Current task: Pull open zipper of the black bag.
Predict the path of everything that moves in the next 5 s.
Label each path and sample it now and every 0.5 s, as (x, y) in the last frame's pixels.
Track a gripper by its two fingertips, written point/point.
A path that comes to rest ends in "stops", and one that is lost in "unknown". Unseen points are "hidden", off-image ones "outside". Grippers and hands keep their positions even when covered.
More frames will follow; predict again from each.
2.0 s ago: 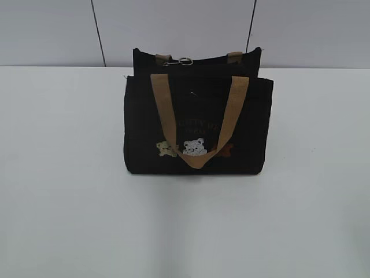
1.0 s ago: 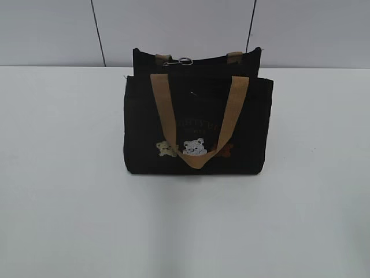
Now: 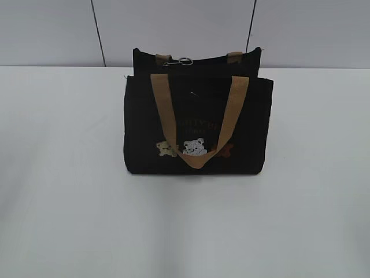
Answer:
robot's left gripper: outside (30, 36)/(59, 42) (111, 63)/(120, 76) (146, 71)/(152, 81) (148, 77)/(148, 78) stops
robot's right gripper: outside outside outside outside outside outside outside outside outside (263, 12)/(293, 13) (182, 38)/(209, 40)

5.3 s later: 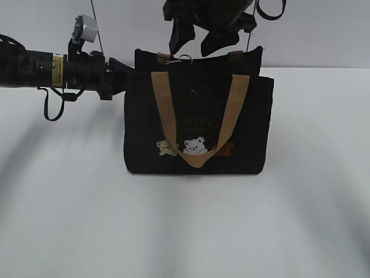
silver zipper pull with ring: (179, 60) (180, 61) (180, 61) (182, 62) (186, 60) (198, 57) (218, 58) (245, 53) (269, 47) (262, 57) (253, 67)
robot's left gripper: (149, 80)/(149, 80) (149, 80)/(149, 80) (149, 80)/(149, 80) (149, 80)/(149, 80) (148, 80)/(149, 80) (148, 80)/(149, 80) (148, 80)/(149, 80) (148, 78)/(148, 79) (148, 78)/(148, 79) (145, 68)/(150, 75) (122, 52)/(133, 59)
robot's right gripper: (174, 51)/(200, 53) (172, 52)/(197, 54) (172, 61)/(197, 62) (180, 63)/(191, 64) (182, 58)/(193, 58) (193, 55)/(205, 55) (221, 53)/(232, 53) (262, 44)/(273, 44) (267, 44)/(279, 43) (260, 44)/(286, 43) (264, 33)/(291, 31)

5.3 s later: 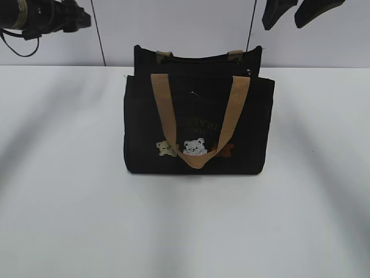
robot's left gripper: (69, 22)/(89, 21) (31, 14)/(56, 10) outside/(23, 21) outside/(14, 69) outside/(31, 75) outside outside stops
robot's right gripper: (267, 26)/(295, 24) (280, 13)/(308, 13) outside outside (345, 9)/outside outside outside stops

